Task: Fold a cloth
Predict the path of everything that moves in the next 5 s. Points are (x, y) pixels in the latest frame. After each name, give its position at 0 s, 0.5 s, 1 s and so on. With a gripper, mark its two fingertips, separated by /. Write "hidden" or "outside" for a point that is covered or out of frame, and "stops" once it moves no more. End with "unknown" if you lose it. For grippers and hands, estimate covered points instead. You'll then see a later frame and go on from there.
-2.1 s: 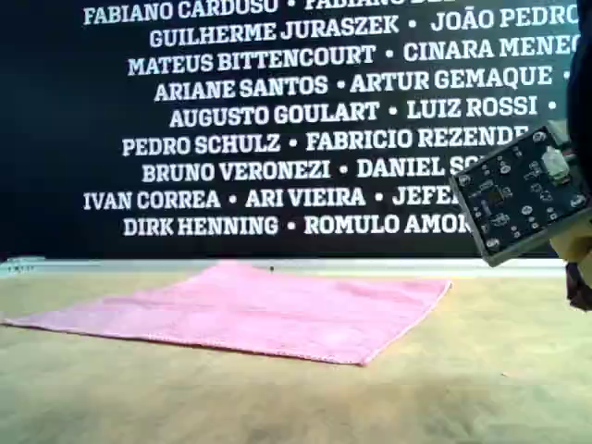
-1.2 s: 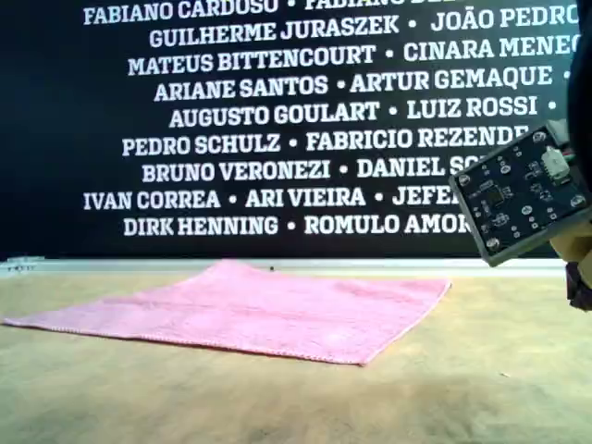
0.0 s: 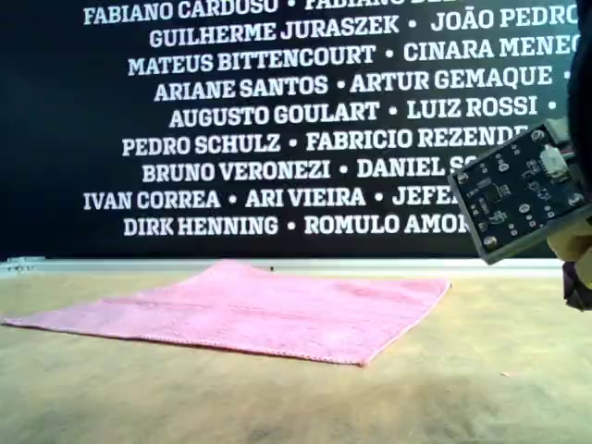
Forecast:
right gripper: (576, 308)/(567, 293) (536, 281)/(526, 254) (496, 255)/(485, 214) (476, 190)/(465, 148) (470, 99)/(461, 66) (454, 63)/(446, 35) (403, 251)/(388, 212) (369, 363)/(350, 318) (362, 360)/(343, 316) (356, 358)/(335, 315) (349, 356)/(334, 325)

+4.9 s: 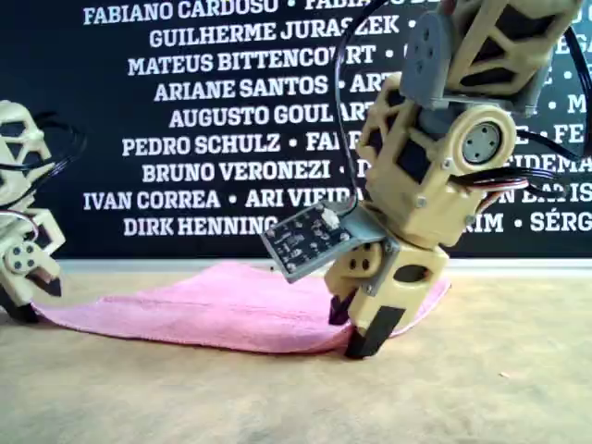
pink cloth: (263, 309) (262, 309) (261, 309) (248, 315) (235, 321) (233, 321) (237, 292) (256, 273) (251, 279) (241, 280) (245, 286)
left gripper: (34, 320)/(58, 294) (38, 319)/(45, 310) (36, 319)/(43, 310) outside outside outside (70, 280)/(75, 275) (130, 246)/(136, 242) (146, 245)/(152, 240) (133, 245)/(140, 238) (127, 232)/(138, 219)
right gripper: (352, 357)/(334, 322) (341, 352)/(336, 339) (341, 352)/(336, 339) (379, 359)/(373, 345) (417, 365)/(411, 351) (410, 333)/(404, 320) (369, 244)/(364, 238) (381, 229)/(376, 222) (397, 249)/(392, 239) (406, 242)/(399, 227) (410, 208)/(402, 192)

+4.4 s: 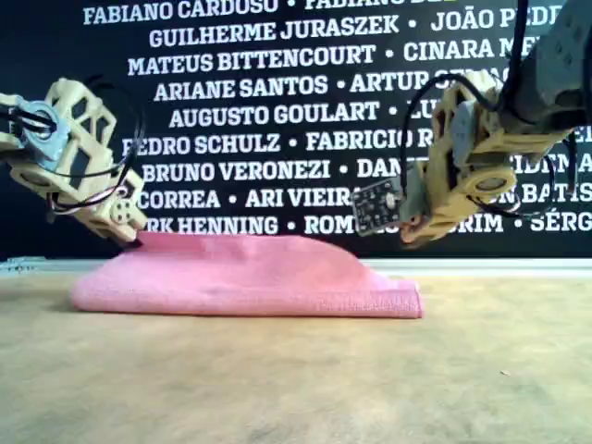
pink cloth: (240, 279) (244, 285) (249, 290) stops
left gripper: (134, 247)/(141, 242) (128, 235)/(139, 223) (122, 223)/(137, 204) (65, 156)/(93, 125) outside outside outside outside outside outside (65, 309)/(89, 265)
right gripper: (405, 249)/(398, 234) (409, 215)/(402, 199) (414, 181)/(406, 164) (428, 117)/(418, 97) outside (492, 40)/(483, 19) (478, 186)/(473, 167) (479, 180)/(475, 167) (466, 181)/(459, 166) (434, 246)/(427, 216) (408, 305)/(401, 265)

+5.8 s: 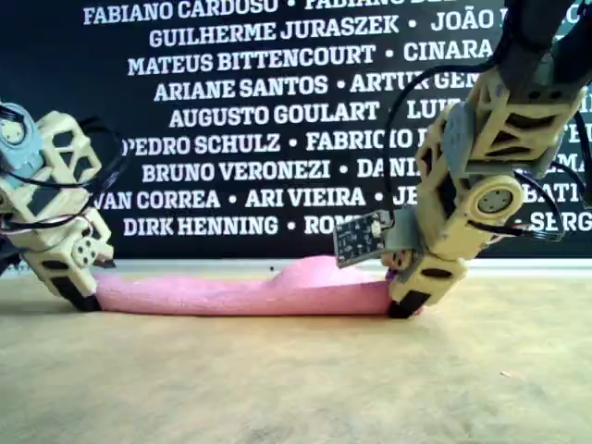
pink cloth: (254, 292) (254, 292) (251, 290) (248, 287) (246, 295) (235, 304) (219, 314) (214, 321) (216, 325) stops
left gripper: (96, 309)/(114, 265) (96, 309)/(109, 280) (86, 300)/(96, 279) (76, 290)/(82, 277) (63, 305)/(70, 291) outside outside outside outside outside outside
right gripper: (395, 315)/(388, 279) (395, 315)/(389, 298) (395, 303)/(389, 288) (394, 291)/(389, 278) (406, 299)/(401, 285) (408, 313)/(403, 299) (404, 331)/(399, 318) (422, 347)/(414, 327) (454, 361)/(443, 329) (481, 356)/(468, 314) (499, 322)/(487, 272)

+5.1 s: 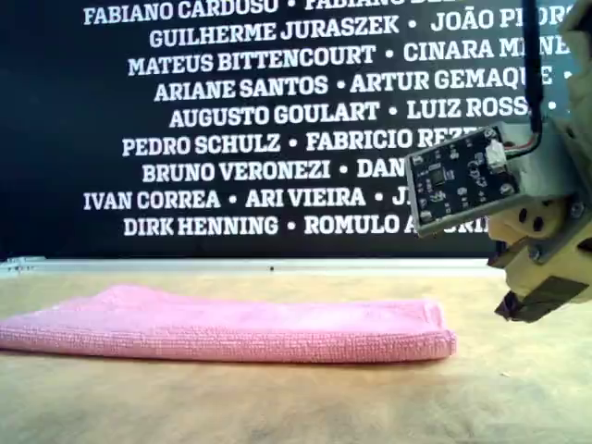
pink cloth: (217, 327) (217, 327) (217, 327) (217, 327) (217, 327) (217, 327) (213, 324) (194, 316) (170, 307) (147, 303) (125, 308)
right gripper: (502, 315)/(491, 264) (496, 322)/(482, 273) (490, 329)/(473, 282) (484, 336)/(463, 291) (445, 366)/(424, 326) (431, 364)/(419, 338) (421, 331)/(415, 317) (327, 290)/(321, 280) (212, 249)/(206, 241) (118, 238)/(111, 230) (54, 271)/(47, 263)

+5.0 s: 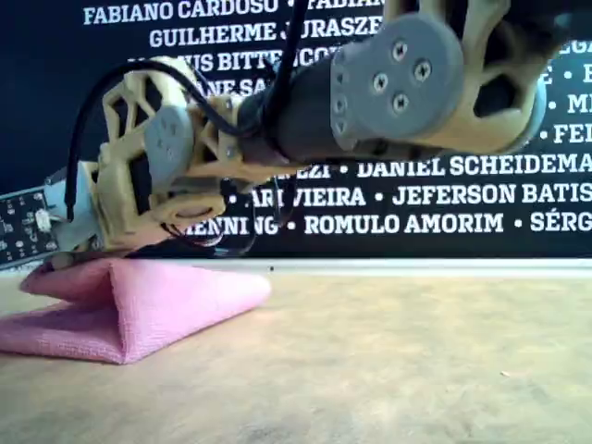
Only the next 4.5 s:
pink cloth: (125, 308) (121, 306) (114, 309) stops
right gripper: (54, 271)/(47, 263) (54, 256)/(44, 247) (55, 226)/(46, 217) (98, 190)/(87, 172) (191, 159)/(181, 138) (296, 62)/(288, 41) outside outside outside outside

